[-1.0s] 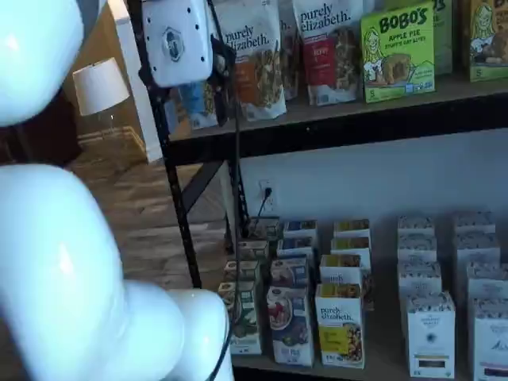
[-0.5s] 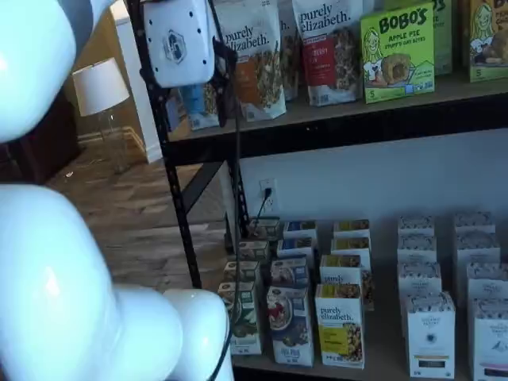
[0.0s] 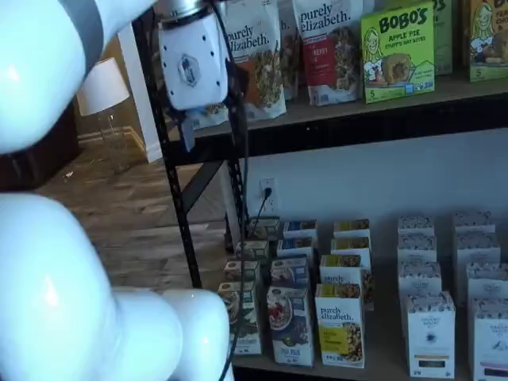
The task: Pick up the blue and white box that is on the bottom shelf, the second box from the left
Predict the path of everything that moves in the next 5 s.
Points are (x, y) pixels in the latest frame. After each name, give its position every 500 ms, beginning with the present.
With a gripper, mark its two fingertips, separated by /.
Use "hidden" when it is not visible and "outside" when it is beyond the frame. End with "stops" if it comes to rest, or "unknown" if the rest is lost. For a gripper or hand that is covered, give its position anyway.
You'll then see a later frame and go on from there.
gripper: (191, 143)/(236, 137) (207, 175)/(250, 169) (213, 203)/(254, 199) (219, 227)/(257, 224) (226, 244)/(263, 241) (229, 258)/(264, 256) (227, 270)/(260, 269) (224, 278)/(257, 278) (231, 291)/(263, 291) (243, 301)/(273, 301) (251, 300)/(281, 301)

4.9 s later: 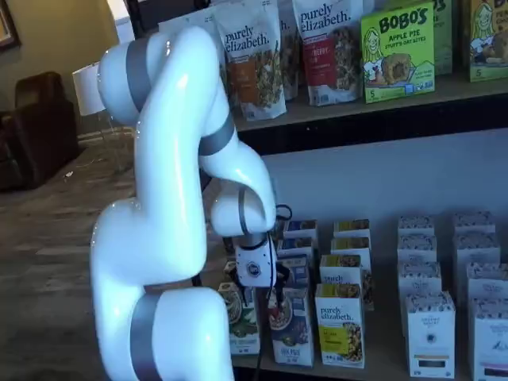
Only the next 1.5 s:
gripper: (250, 300)/(279, 301) (257, 300)/(286, 301) (264, 295)/(293, 296) (268, 284)/(295, 285)

